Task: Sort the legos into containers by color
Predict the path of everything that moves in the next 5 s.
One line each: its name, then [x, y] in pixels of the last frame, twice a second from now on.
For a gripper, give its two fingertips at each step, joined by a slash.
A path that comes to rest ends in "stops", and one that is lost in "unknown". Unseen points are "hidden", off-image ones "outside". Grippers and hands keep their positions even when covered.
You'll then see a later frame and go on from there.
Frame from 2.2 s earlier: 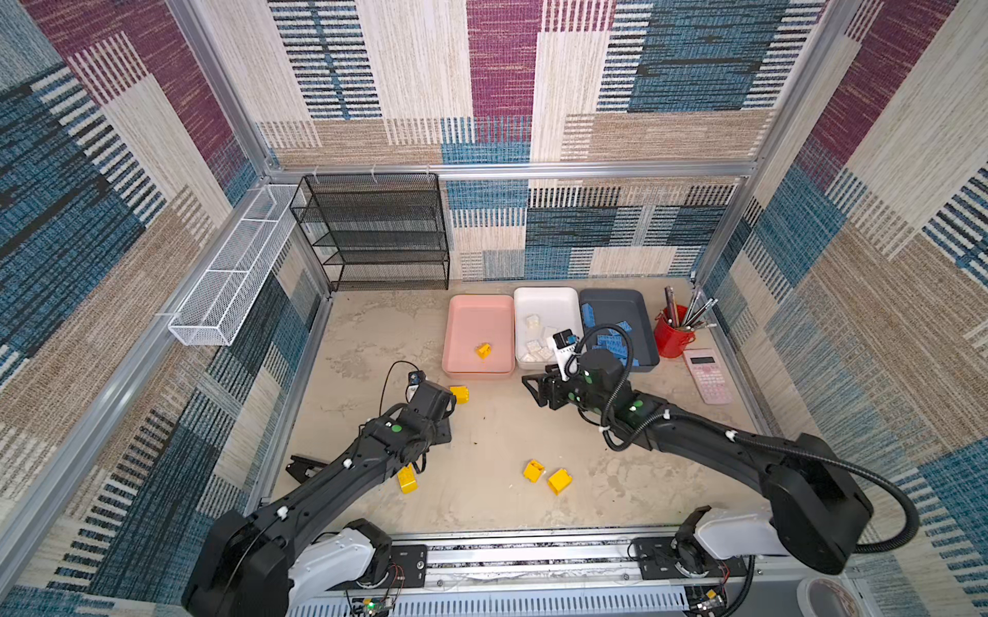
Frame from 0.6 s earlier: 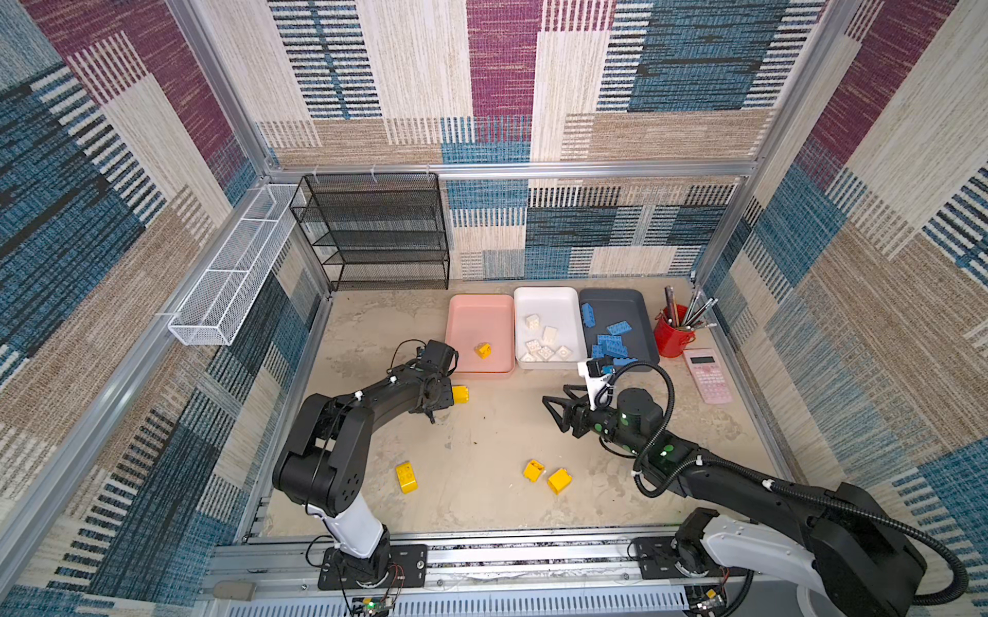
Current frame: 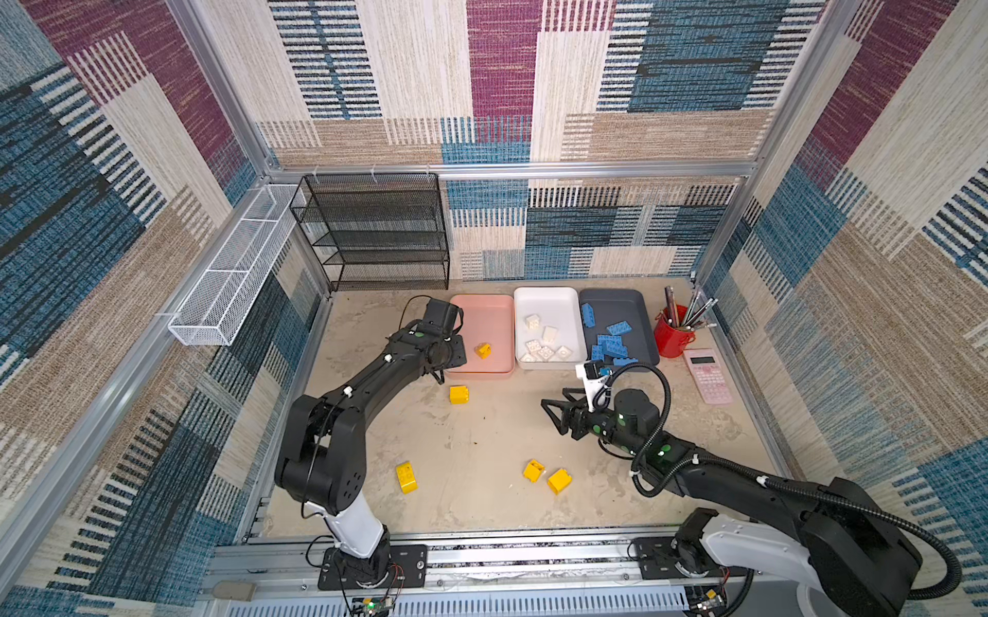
left gripper: [448, 362]/[462, 366] [460, 346]/[474, 349] [459, 342]/[479, 344] [459, 360]/[472, 370] [463, 396]/[469, 415] [459, 407]/[464, 428] [456, 413]/[461, 434] [454, 416]/[458, 438] [452, 421]/[455, 443] [451, 428]/[454, 449] [454, 434]/[456, 456]
right gripper: [540, 401]/[560, 435] [539, 403]/[559, 435] [537, 404]/[557, 437] [527, 412]/[547, 440] [546, 458]/[563, 483] [549, 477]/[560, 500] [549, 482]/[559, 503] [545, 478]/[555, 497] [526, 439]/[536, 458] [496, 378]/[506, 397] [471, 337]/[479, 355]

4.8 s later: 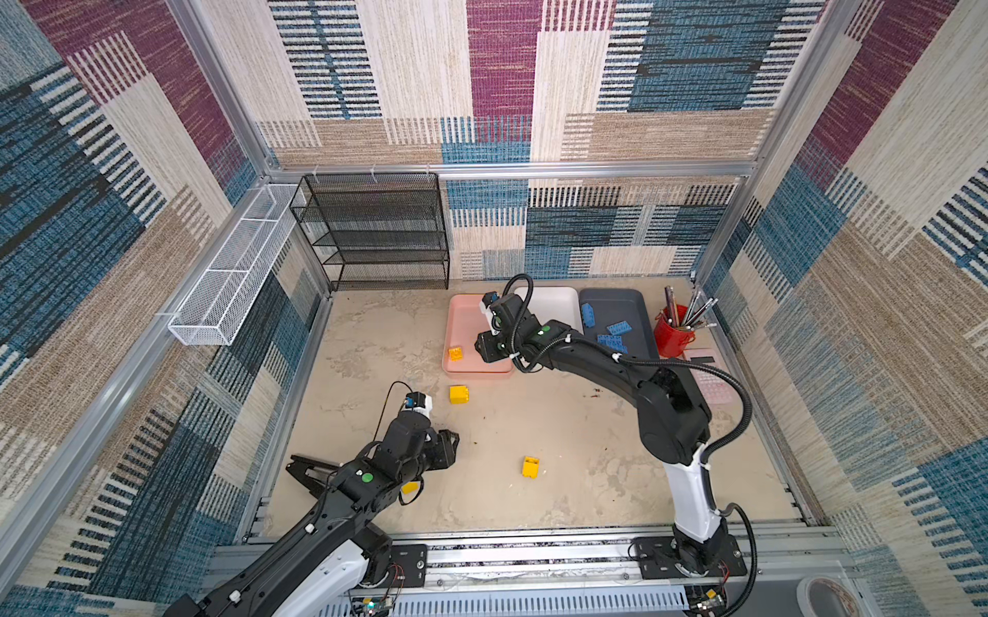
square yellow lego brick: [459, 395] [459, 395] [459, 395] hidden hidden hidden hidden [480, 346] stops
left gripper: [452, 433]/[454, 455] [455, 435]/[459, 458] [453, 423]/[465, 438] [457, 405]/[474, 411] [462, 385]/[478, 387] [474, 351]/[490, 352] [476, 338]/[494, 338] [467, 348]/[483, 353] [458, 378]/[463, 396] [453, 393]/[454, 417] [452, 398]/[451, 423]
right gripper: [476, 344]/[485, 361] [463, 325]/[471, 346] [491, 345]/[506, 367] [530, 377]/[548, 409] [544, 390]/[563, 424] [546, 406]/[566, 438] [543, 420]/[563, 450] [531, 441]/[548, 469] [518, 468]/[529, 493] [511, 476]/[520, 498] [511, 474]/[520, 494]

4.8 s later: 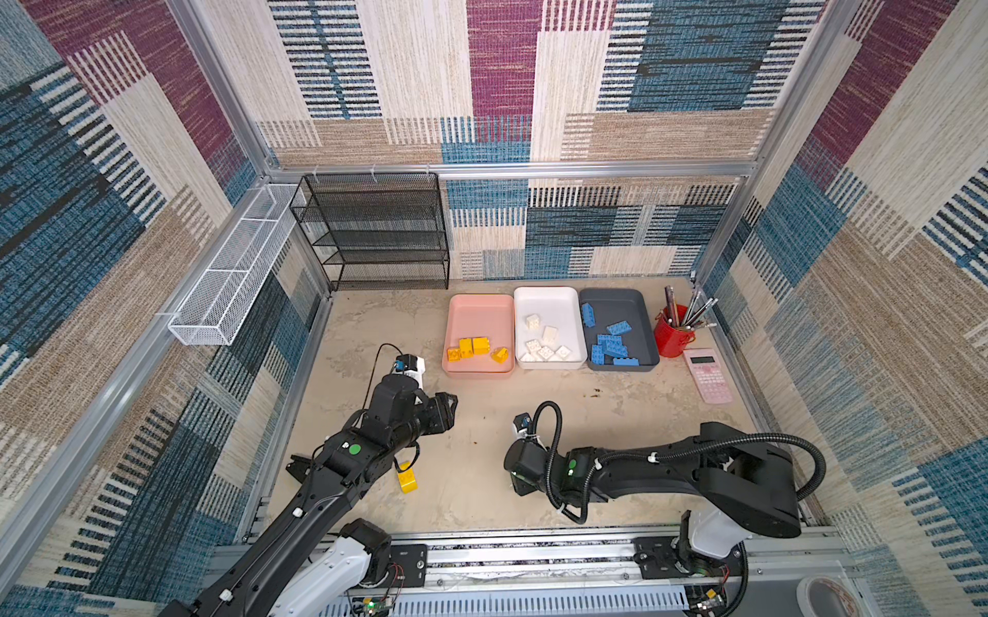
long yellow lego brick: [406, 477] [406, 477] [406, 477] [406, 477] [406, 477] [406, 477] [406, 477] hidden hidden hidden [479, 330]
left gripper: [452, 396]/[452, 421] [450, 400]/[449, 426] [443, 412]/[444, 434] [426, 434]/[435, 447] [411, 454]/[427, 460] [406, 462]/[424, 468] [404, 472]/[423, 478] [417, 472]/[434, 477] [425, 464]/[440, 469] [457, 383]/[472, 387] [474, 324]/[491, 325]
right gripper: [509, 474]/[519, 494] [513, 475]/[522, 495] [507, 453]/[516, 472] [486, 395]/[497, 413] [471, 347]/[483, 364] [478, 337]/[492, 356] [492, 339]/[508, 361] [514, 349]/[531, 375] [526, 353]/[545, 383] [537, 379]/[554, 407] [543, 392]/[560, 420]

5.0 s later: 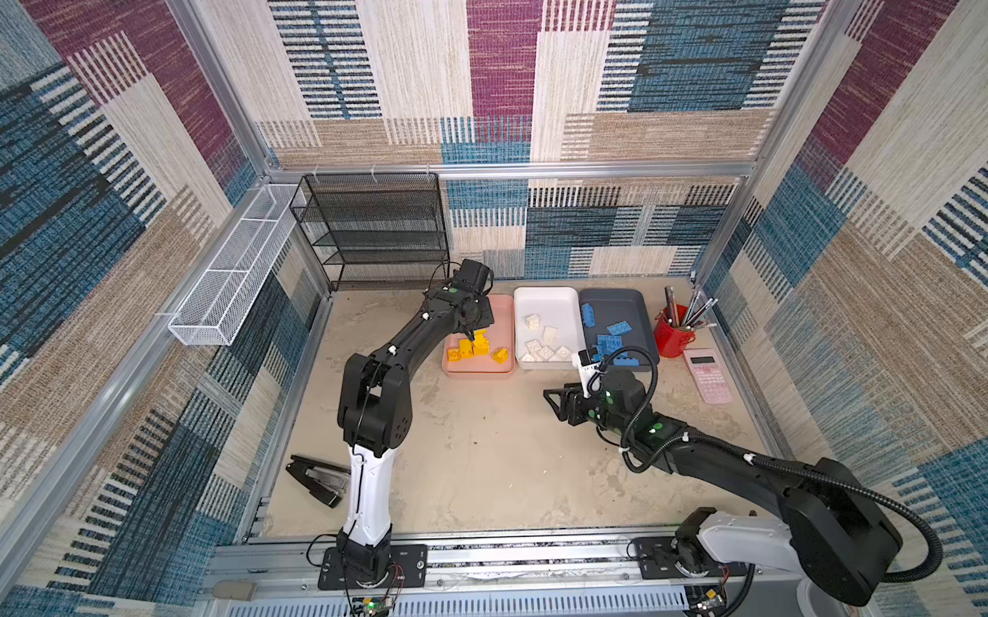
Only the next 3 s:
left gripper: [474, 324]/[491, 325] [472, 318]/[489, 318] [456, 313]/[474, 317] [421, 347]/[428, 371] [414, 368]/[417, 393] stops
right gripper: [543, 392]/[560, 420] [542, 393]/[559, 424] [572, 374]/[582, 409] [627, 370]/[622, 405] [645, 370]/[635, 403] [642, 378]/[634, 410] [640, 367]/[632, 398]

